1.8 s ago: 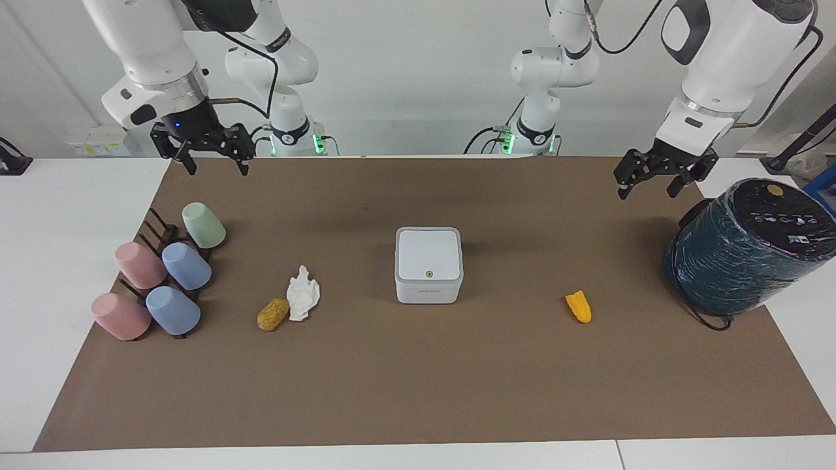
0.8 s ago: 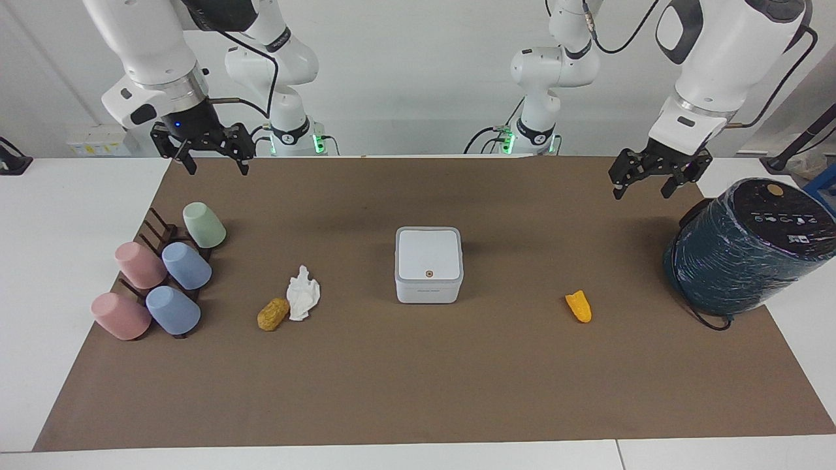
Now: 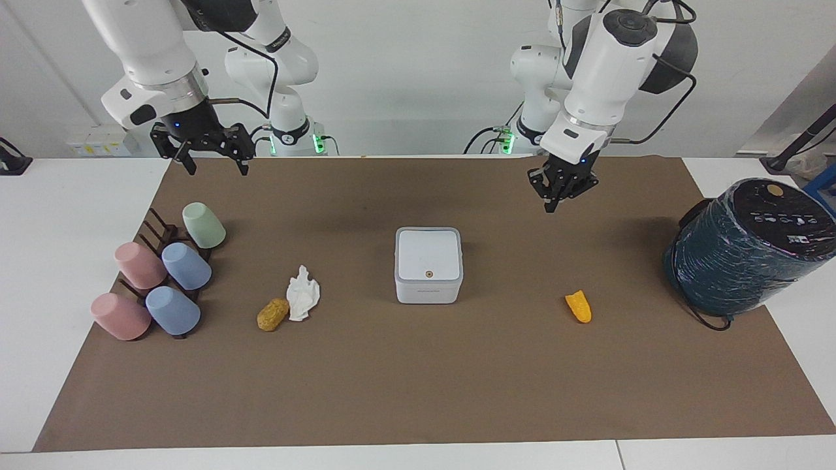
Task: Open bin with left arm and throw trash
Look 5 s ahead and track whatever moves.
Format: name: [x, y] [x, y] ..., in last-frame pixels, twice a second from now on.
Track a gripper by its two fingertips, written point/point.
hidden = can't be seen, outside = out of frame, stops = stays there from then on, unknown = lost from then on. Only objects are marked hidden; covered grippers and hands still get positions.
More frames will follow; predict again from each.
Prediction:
white bin lid: [428, 253] [428, 253] [428, 253] [428, 253] [428, 241] [430, 223] stops
brown bread piece: [273, 313] [273, 313] [273, 313] [273, 313] [273, 313] [273, 313] [268, 315] [268, 305] [314, 274] [395, 244] [433, 235]
robot's left gripper: [549, 209]/[549, 209] [482, 236]/[482, 236] [452, 250]/[453, 250] [430, 262]/[431, 262] [439, 255]/[440, 255] [515, 238]/[515, 238] [618, 209]/[618, 209] [624, 203]/[656, 200] [599, 241]/[639, 237] [578, 278]/[612, 274] [567, 301]/[595, 298]
robot's right gripper: [195, 171]/[244, 171] [195, 171]/[244, 171] [196, 171]/[245, 172] [199, 197]/[247, 197] [213, 273]/[258, 273] [233, 313]/[274, 312] [247, 314]/[282, 315] [255, 312]/[271, 313] [307, 271]/[324, 272] [396, 241]/[412, 238] [425, 241]/[441, 237]

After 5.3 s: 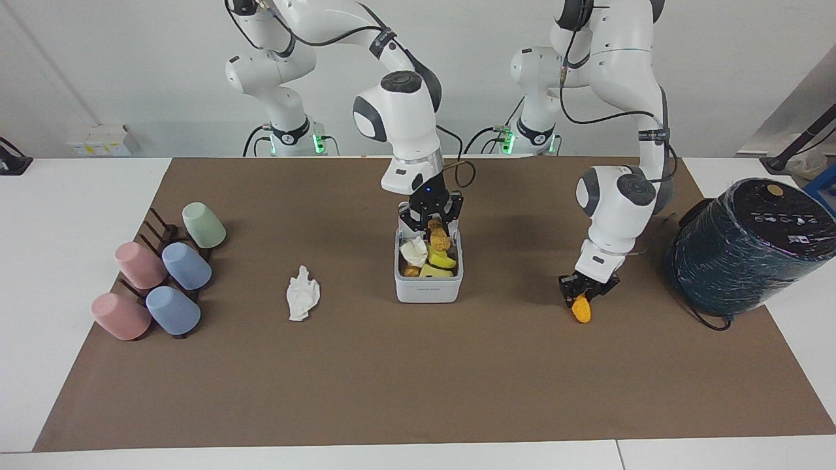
brown bread piece: [439, 238] [445, 249] stops
yellow peel piece: [580, 307] [589, 305] [554, 290] [486, 268] [448, 262] [437, 266] stops
crumpled white tissue: [303, 295] [303, 295] [303, 295] [303, 295] [303, 295] [302, 297] [301, 298] [300, 298] [305, 286] [361, 247] [412, 247]
robot's left gripper: [570, 304]/[586, 303] [579, 301]/[593, 300] [552, 284]/[567, 283] [466, 262]/[480, 260] [436, 257]/[451, 256] [426, 263]/[440, 261] [417, 259]/[453, 255] [448, 245]/[487, 236] [549, 226]/[589, 216] [619, 206]/[661, 200] [617, 217]/[660, 212]
robot's right gripper: [430, 240]/[446, 236] [423, 240]/[454, 230] [389, 256]/[430, 248] [317, 283]/[359, 279] [281, 291]/[322, 288] [279, 300]/[318, 296] [289, 301]/[309, 299] [299, 301]/[299, 301] [296, 290]/[297, 290] [357, 243]/[358, 243] [412, 245]/[413, 245]

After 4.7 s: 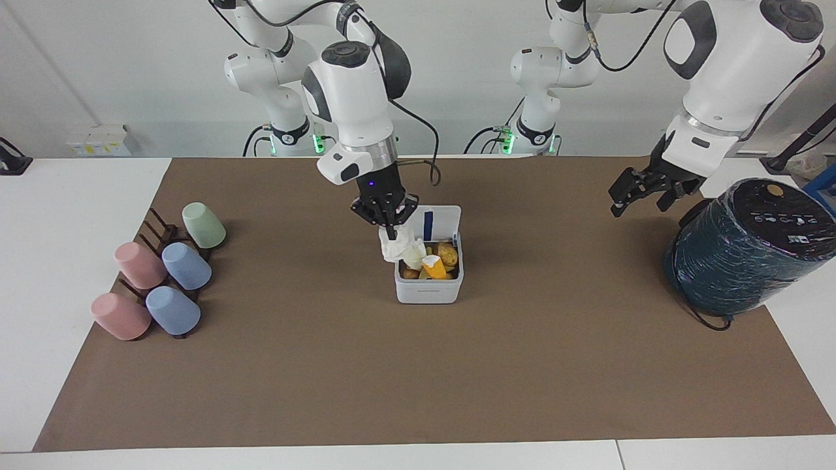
crumpled white tissue: [396, 242] [425, 252] stops
robot's right gripper: [391, 238]/[392, 238] [424, 247]/[425, 247] [431, 245]/[432, 245] [425, 246]/[433, 246] [374, 245]/[414, 243] [265, 204]/[310, 204] [197, 169]/[246, 174] [194, 172]/[242, 177] stops

